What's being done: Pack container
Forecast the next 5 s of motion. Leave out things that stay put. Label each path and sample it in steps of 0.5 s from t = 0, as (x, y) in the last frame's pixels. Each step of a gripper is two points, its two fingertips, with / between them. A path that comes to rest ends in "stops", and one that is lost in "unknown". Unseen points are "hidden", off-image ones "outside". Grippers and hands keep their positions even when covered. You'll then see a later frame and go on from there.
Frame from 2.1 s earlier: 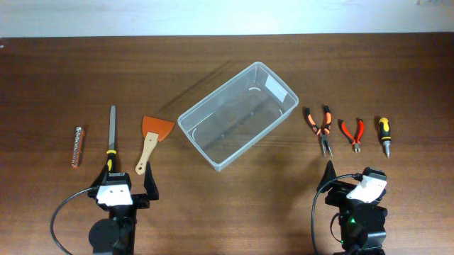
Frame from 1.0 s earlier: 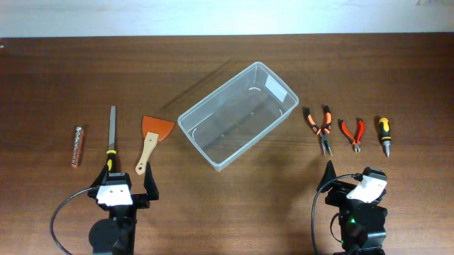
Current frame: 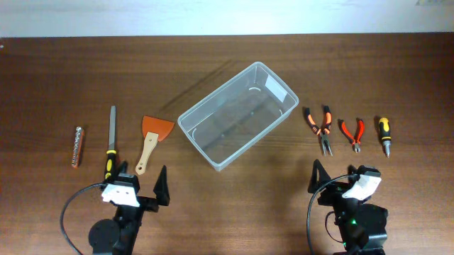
clear plastic container: (238, 115) (238, 115) (238, 115) (238, 115) (238, 115) (237, 112) (234, 107) (234, 105) (234, 105) (236, 105) (242, 104)
left gripper: (125, 161)/(165, 166) (120, 143)/(161, 147) (160, 99)/(165, 108) (192, 115)/(186, 140) (222, 144)/(215, 157) (230, 146)/(223, 157) (231, 142)/(224, 153) (230, 142)/(223, 152) (227, 144)/(219, 154) (218, 145)/(211, 154) (208, 139)/(200, 148)
right gripper: (316, 159)/(352, 166) (319, 142)/(355, 145) (316, 106)/(321, 79) (307, 98)/(310, 72) (292, 98)/(293, 75) (284, 100)/(286, 77) (282, 102)/(283, 81) (281, 103)/(282, 82) (280, 103)/(282, 81) (281, 108)/(283, 86) (283, 116)/(283, 94)

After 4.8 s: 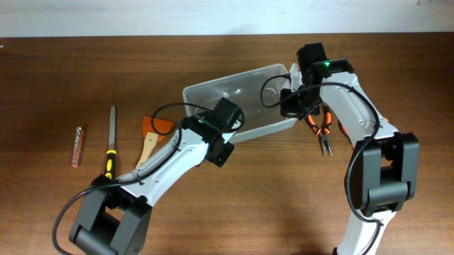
orange scraper with wooden handle: (153, 142) (153, 142) (153, 142) (153, 142) (153, 142) (153, 142) (153, 142) (153, 142) (154, 142) (154, 140) (152, 132)
left gripper: (214, 142)/(207, 151) (199, 135)/(190, 144) (181, 109)/(176, 129) (149, 97)/(148, 124) (135, 95)/(135, 124) (146, 103)/(142, 130) (145, 125)/(161, 135) (144, 135)/(160, 142) (148, 135)/(157, 139) (148, 133)/(157, 137) (145, 125)/(155, 129)
right gripper: (282, 114)/(283, 93) (283, 118)/(283, 96) (309, 88)/(311, 64) (315, 91)/(318, 68) (300, 98)/(302, 75) (311, 94)/(315, 71) (344, 78)/(353, 48) (355, 96)/(357, 66) stops

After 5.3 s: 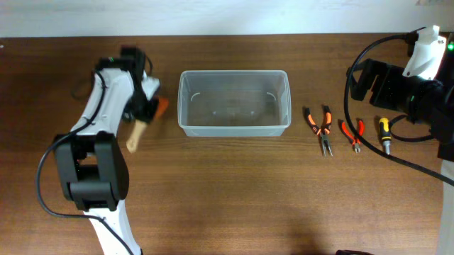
orange scraper with wooden handle: (147, 121) (172, 52) (230, 80) (243, 107) (242, 109) stops
file with yellow and black handle: hidden hidden (111, 145) (111, 145) hidden hidden hidden (113, 145) (116, 145) (117, 145) (115, 131)
left gripper: (140, 113)/(150, 118) (165, 52)/(175, 61) (221, 80)/(224, 89) (240, 103)/(240, 111) (218, 100)/(226, 102) (182, 97)/(201, 84) (130, 127)/(158, 120) (102, 146)/(131, 143) (109, 147)/(126, 147) (113, 148)/(122, 149) (110, 137)/(119, 137)
right gripper: (353, 97)/(354, 67) (353, 98)/(354, 68) (352, 102)/(353, 72) (350, 108)/(353, 78) (350, 109)/(353, 79) (350, 109)/(353, 79) (346, 105)/(350, 74) (343, 102)/(348, 72) stops

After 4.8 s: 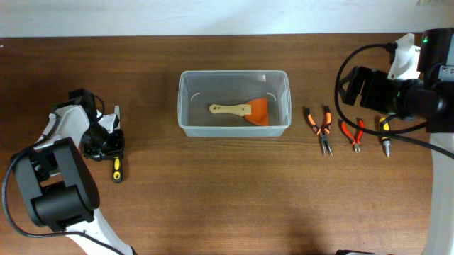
file with yellow and black handle: (117, 145) (111, 111) (227, 55) (238, 84) (233, 93) stops
left gripper: (113, 149)/(122, 149) (105, 118)/(116, 119) (195, 79)/(203, 89) (215, 84)/(215, 95) (215, 90)/(215, 101) (175, 95)/(183, 112) (111, 110)/(131, 113) (68, 137)/(95, 135) (72, 140)/(86, 140) (115, 119)/(125, 122) (168, 92)/(177, 98)

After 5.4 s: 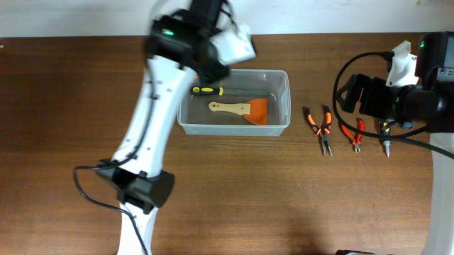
left gripper: (211, 71)/(218, 79) (225, 97)/(227, 107) (221, 103)/(224, 115) (206, 96)/(214, 103) (186, 89)/(200, 83) (162, 80)/(178, 69) (118, 60)/(123, 76) (101, 52)/(101, 79) stops
right gripper: (341, 109)/(346, 79) (340, 112)/(345, 82) (340, 114)/(345, 84) (336, 114)/(341, 86) (330, 113)/(335, 87) (325, 112)/(331, 88) (328, 112)/(331, 89) (323, 118)/(336, 108) (321, 123)/(333, 120) (320, 120)/(328, 118) (321, 124)/(329, 121)

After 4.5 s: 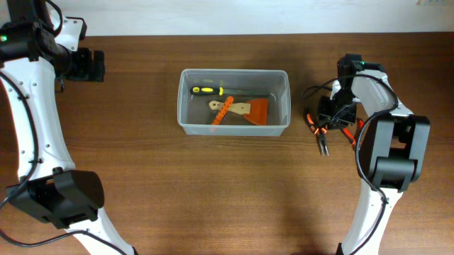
orange and black long-nose pliers: (319, 130) (319, 135) (326, 124) (316, 94) (275, 98) (255, 111) (251, 117) (247, 119) (243, 120) stops
right gripper: (320, 120)/(328, 118) (321, 124)/(329, 121) (327, 113)/(336, 110) (319, 84)/(328, 78) (271, 89)/(281, 84) (245, 101)/(256, 96) (270, 98)/(280, 88) (314, 87)/(322, 69) (350, 83)/(357, 61) (347, 107)/(362, 96) (344, 131)/(368, 132)

